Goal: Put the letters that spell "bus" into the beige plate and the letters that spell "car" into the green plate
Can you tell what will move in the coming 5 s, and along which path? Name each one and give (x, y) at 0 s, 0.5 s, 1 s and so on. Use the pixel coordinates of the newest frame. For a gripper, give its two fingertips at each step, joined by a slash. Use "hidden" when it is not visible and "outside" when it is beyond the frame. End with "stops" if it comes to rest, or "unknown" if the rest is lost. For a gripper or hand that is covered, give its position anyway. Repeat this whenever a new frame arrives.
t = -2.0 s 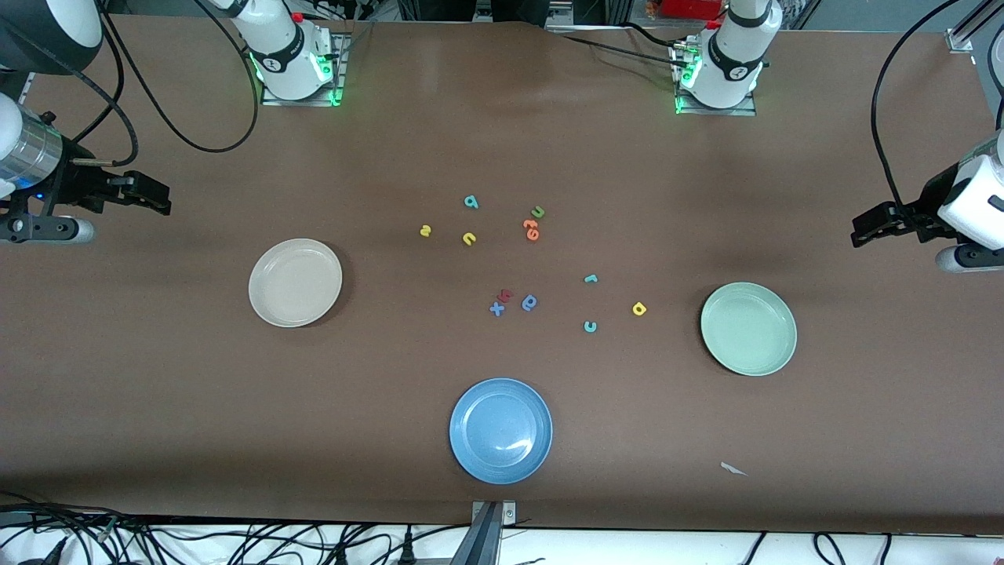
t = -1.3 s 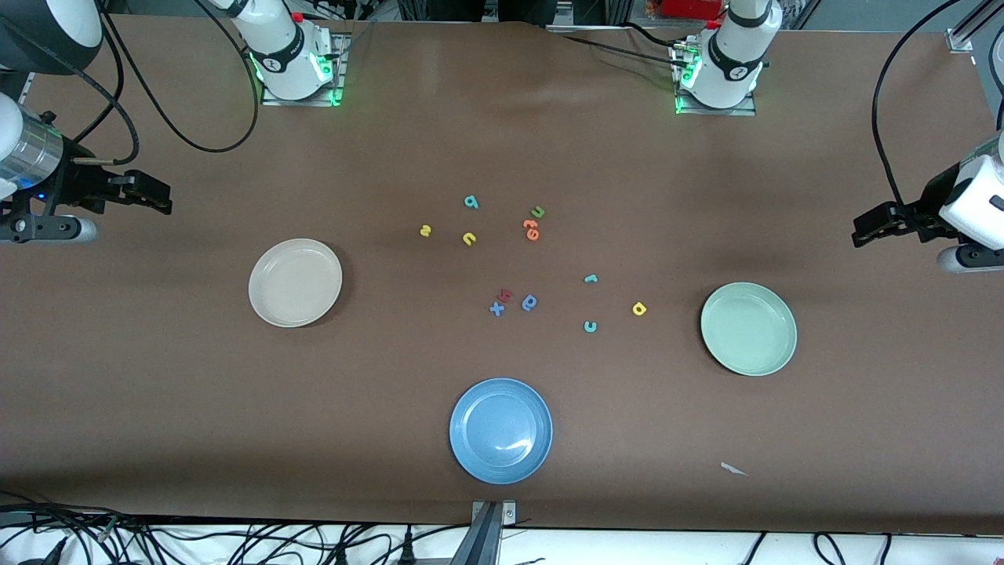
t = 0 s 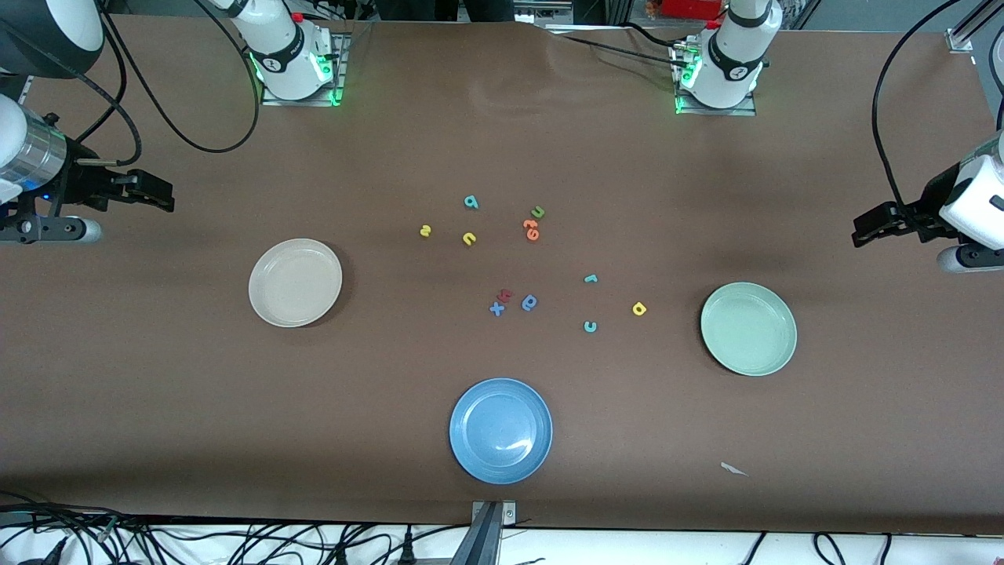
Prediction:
robot's right gripper: (110, 206)/(170, 206) (111, 207)/(171, 206) (111, 207)/(171, 206) (112, 207)/(172, 206) (115, 207)/(174, 205) (116, 207)/(175, 205) (117, 207)/(176, 205) (117, 207)/(176, 205) (118, 207)/(177, 205) (125, 210)/(183, 208) (143, 221)/(199, 218)

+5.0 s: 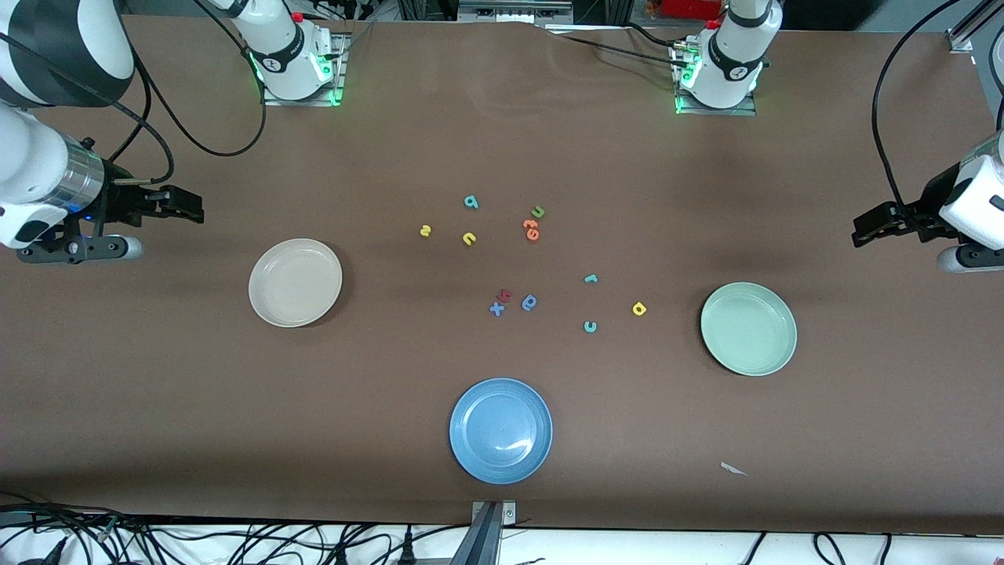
robot's left gripper: (855, 240)/(916, 236) (832, 259)/(888, 253) (742, 289)/(792, 287) (651, 306)/(694, 303) (617, 301)/(657, 297) (618, 309)/(654, 301) (620, 311)/(648, 303) (625, 311)/(646, 305) (629, 310)/(644, 306) (631, 308)/(643, 304) (689, 323)/(703, 322)
robot's right gripper: (144, 221)/(200, 218) (219, 248)/(273, 249) (307, 265)/(354, 268) (361, 262)/(403, 265) (376, 250)/(417, 256) (403, 238)/(442, 243) (408, 237)/(446, 243) (408, 233)/(444, 240) (415, 233)/(442, 238) (424, 235)/(433, 237) (390, 241)/(400, 243)

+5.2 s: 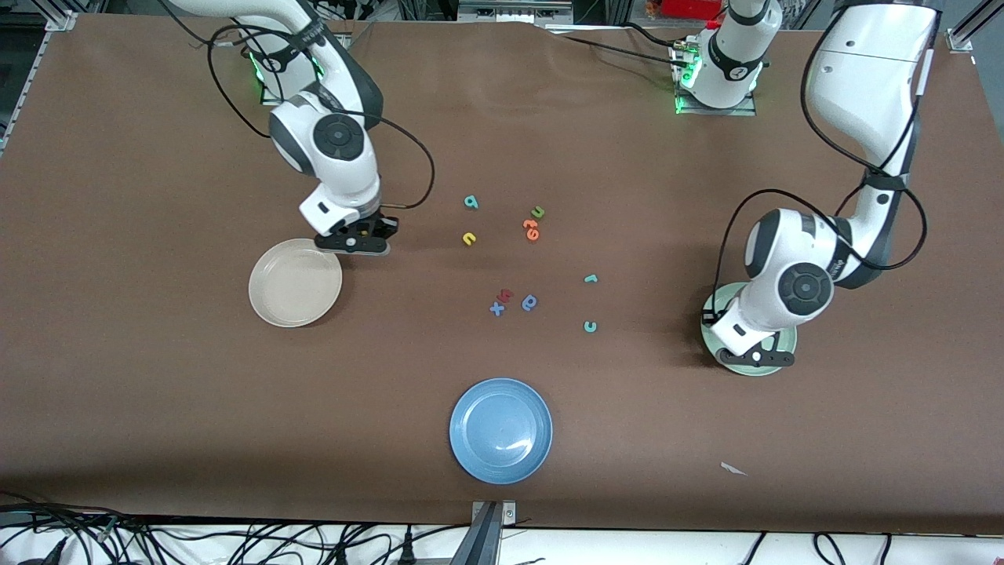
robot's left gripper: (716, 324)/(730, 325) (717, 326)/(748, 330) (631, 328)/(669, 313) (584, 316)/(623, 305) (576, 318)/(612, 312) (576, 324)/(606, 319) (579, 326)/(599, 323) (578, 327)/(591, 324) (602, 333)/(614, 330) (678, 327)/(691, 328) (731, 323)/(743, 327)
robot's right gripper: (360, 243)/(370, 243) (292, 257)/(303, 256) (282, 256)/(317, 253) (312, 246)/(355, 246) (385, 241)/(426, 244) (435, 235)/(474, 242) (447, 236)/(485, 243) (450, 238)/(486, 245) (457, 242)/(483, 246) (465, 244)/(478, 246) (469, 245)/(475, 246)

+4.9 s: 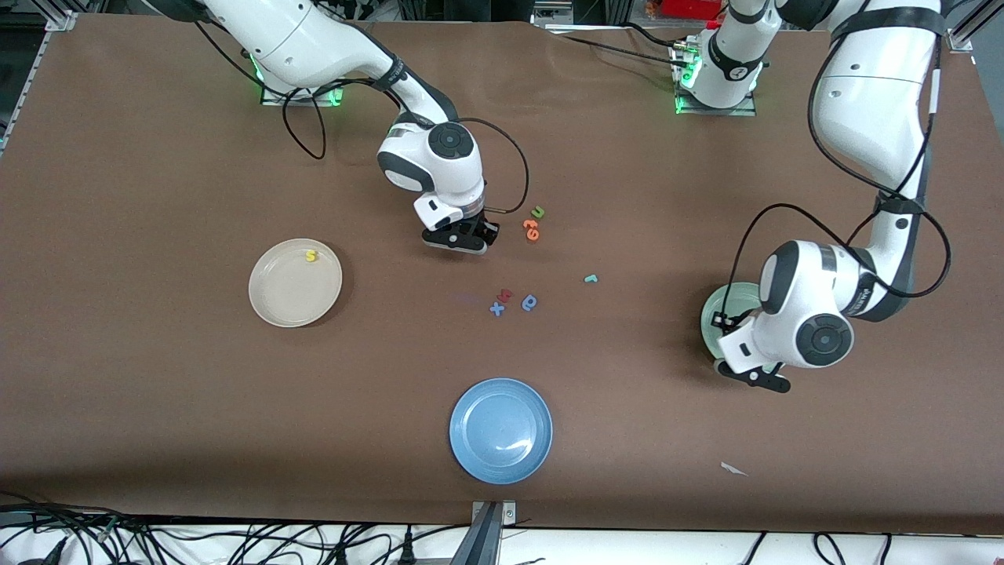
yellow letter u: hidden hidden (479, 226) (479, 226) (479, 226) hidden hidden (477, 227) (451, 236) hidden hidden
robot's left gripper: (725, 324)/(737, 327) (728, 321)/(747, 327) (647, 305)/(689, 307) (588, 286)/(629, 281) (576, 277)/(611, 272) (574, 274)/(602, 269) (574, 275)/(597, 271) (577, 276)/(595, 272) stops
robot's right gripper: (469, 245)/(475, 246) (461, 234)/(486, 239) (473, 219)/(498, 223) (472, 219)/(496, 223) (468, 223)/(493, 227) (468, 225)/(491, 228) (470, 226)/(488, 228) (473, 226)/(485, 228) (447, 238)/(459, 239) (372, 248)/(385, 248) (297, 262)/(312, 259)

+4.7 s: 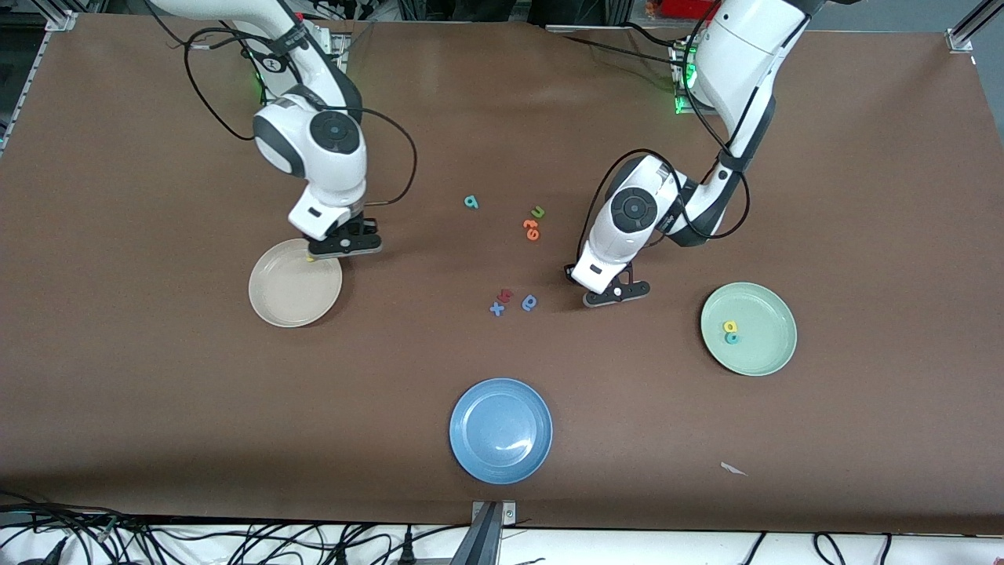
robot's left gripper: (580, 281)/(593, 278) (581, 282)/(592, 280) (624, 292)/(637, 291) (729, 311)/(742, 315) (744, 322)/(780, 331) (788, 292)/(840, 299) (821, 265)/(880, 270) (867, 231)/(936, 233) stops
robot's right gripper: (335, 253)/(349, 252) (286, 263)/(301, 261) (284, 260)/(316, 256) (322, 243)/(355, 241) (397, 209)/(431, 211) (446, 184)/(480, 183) (448, 190)/(482, 186) (452, 196)/(485, 191) (453, 202)/(485, 197) (455, 208)/(486, 203) (462, 208)/(483, 205)

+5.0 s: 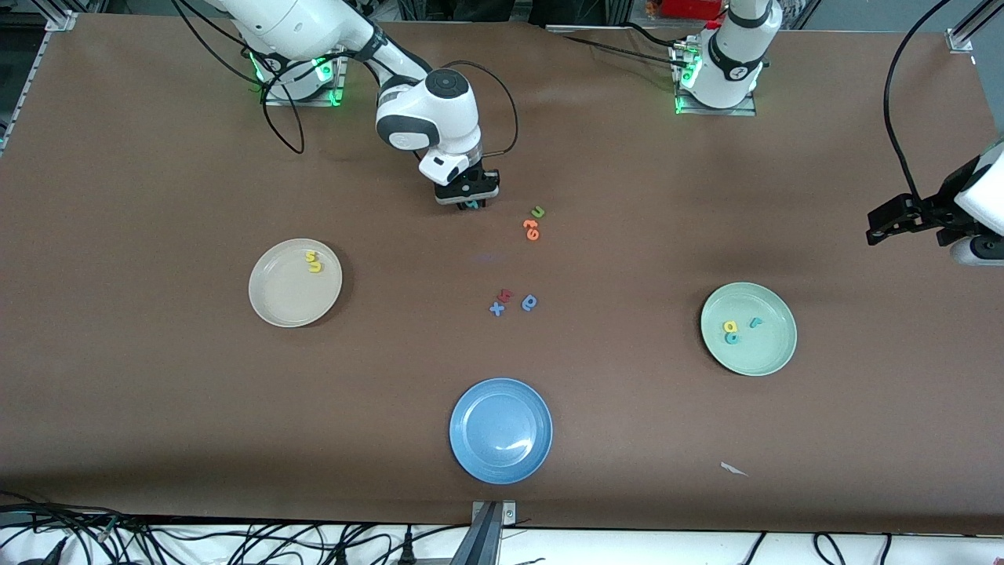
teal letter b: (471, 201) (472, 204) (471, 207) (403, 234) (358, 251) hidden hidden hidden hidden hidden (300, 273)
robot's right gripper: (462, 208)/(483, 205) (468, 207)/(480, 206) (466, 210)/(477, 209) (406, 237)/(418, 235) (324, 256)/(336, 252) (275, 273)/(287, 268) (273, 278)/(291, 272) (253, 282)/(297, 271) (226, 275)/(275, 268) (184, 245)/(240, 236) (117, 225)/(175, 217)

